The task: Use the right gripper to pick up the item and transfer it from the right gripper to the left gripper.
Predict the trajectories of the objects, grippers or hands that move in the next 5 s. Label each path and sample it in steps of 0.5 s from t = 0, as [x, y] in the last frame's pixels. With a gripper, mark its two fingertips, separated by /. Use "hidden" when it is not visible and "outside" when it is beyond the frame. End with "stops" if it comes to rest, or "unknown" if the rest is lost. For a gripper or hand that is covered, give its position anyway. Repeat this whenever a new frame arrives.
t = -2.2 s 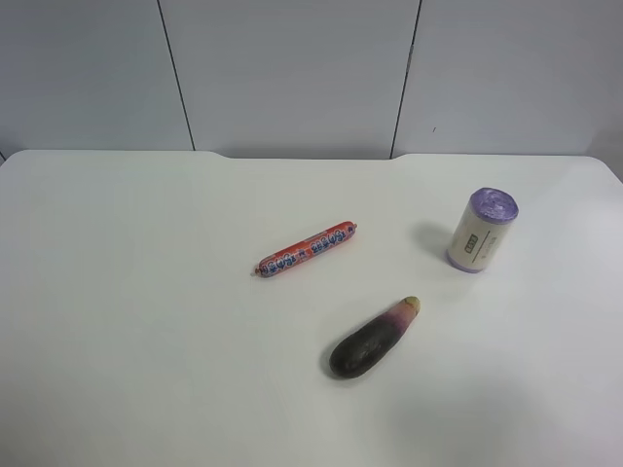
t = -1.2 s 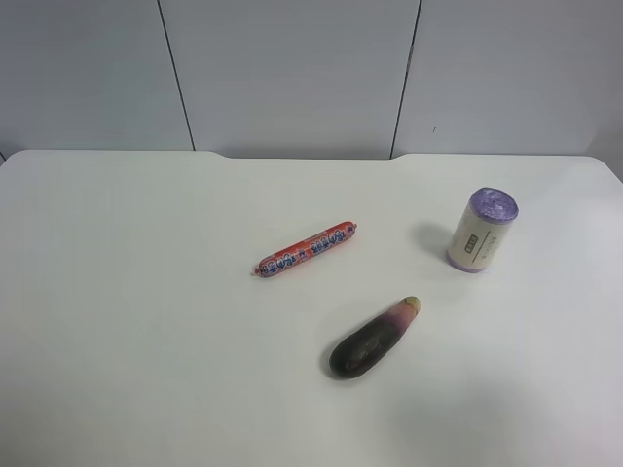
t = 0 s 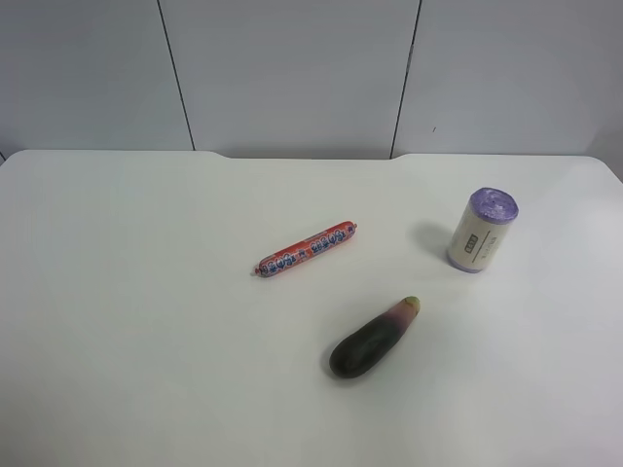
purple bag roll with white label: [482, 231] [482, 231] [482, 231] [482, 231] [482, 231] [482, 231] [482, 231] [484, 230] [486, 225] [490, 195] [461, 177]
right gripper: outside outside outside [474, 195]/[553, 180] [474, 210]/[550, 198] [465, 224]/[536, 214] [454, 235]/[519, 226] [461, 232]/[514, 224] [467, 225]/[510, 218] [469, 193]/[513, 191] [440, 174]/[484, 176]

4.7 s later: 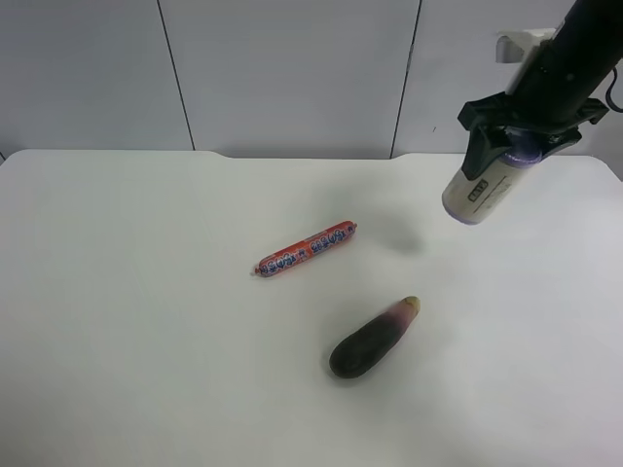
purple bag roll with white label: [492, 182] [437, 173] [377, 165] [350, 174] [310, 191] [271, 179] [249, 166] [234, 160] [226, 162] stops
left gripper: outside outside outside outside [138, 280]/[103, 173] [194, 273]/[156, 172] [222, 251]/[185, 160] [243, 257]/[204, 166] [256, 252]/[217, 164] [246, 232]/[221, 173] [248, 228]/[224, 172]
right gripper: [469, 179]/[514, 179] [417, 171]/[460, 173] [360, 158]/[401, 164] [334, 165]/[375, 173] [293, 184]/[336, 190] [255, 169]/[299, 176] [233, 151]/[278, 162] [215, 147]/[261, 157] [202, 164]/[250, 167] [202, 168]/[250, 170] [196, 193]/[279, 176]

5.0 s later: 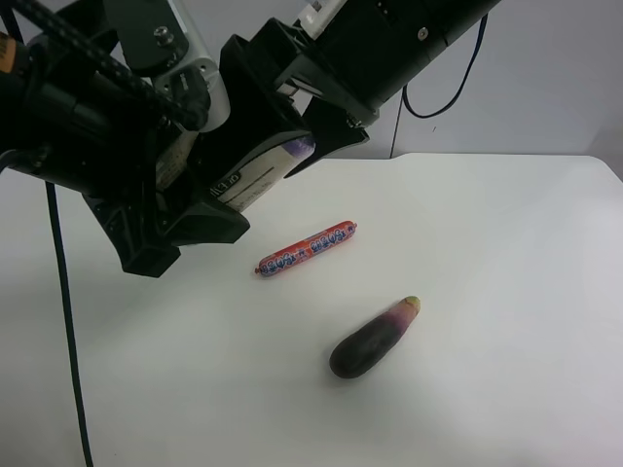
purple bag roll with white label: [226, 162] [226, 161] [226, 160] [226, 160] [226, 160] [226, 160] [226, 160] [226, 159] [216, 151] [181, 142] [157, 182]
left gripper: [248, 228]/[224, 172] [249, 227]/[224, 172] [249, 227]/[225, 171] [249, 227]/[225, 171] [249, 227]/[225, 171] [249, 227]/[225, 171] [249, 227]/[225, 171] [249, 227]/[225, 171] [241, 217]/[213, 166] [205, 198]/[168, 164] [180, 227]/[144, 200]
right gripper: [196, 193]/[279, 176] [269, 187]/[332, 163] [358, 203]/[403, 163] [490, 289]/[526, 198] outside outside outside outside outside outside outside

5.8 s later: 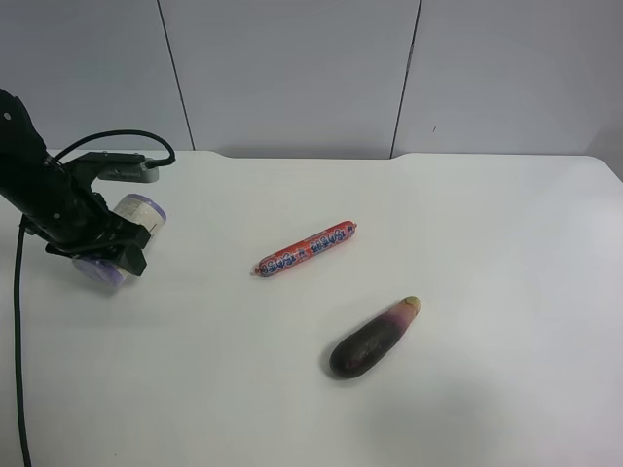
purple bag roll with white label: [120, 241] [125, 243] [133, 258] stops
left gripper: [141, 271]/[106, 255] [148, 268]/[105, 253] [157, 261]/[92, 254] [149, 245]/[80, 237] [102, 206]/[34, 198] [56, 193]/[0, 183] outside outside outside outside outside

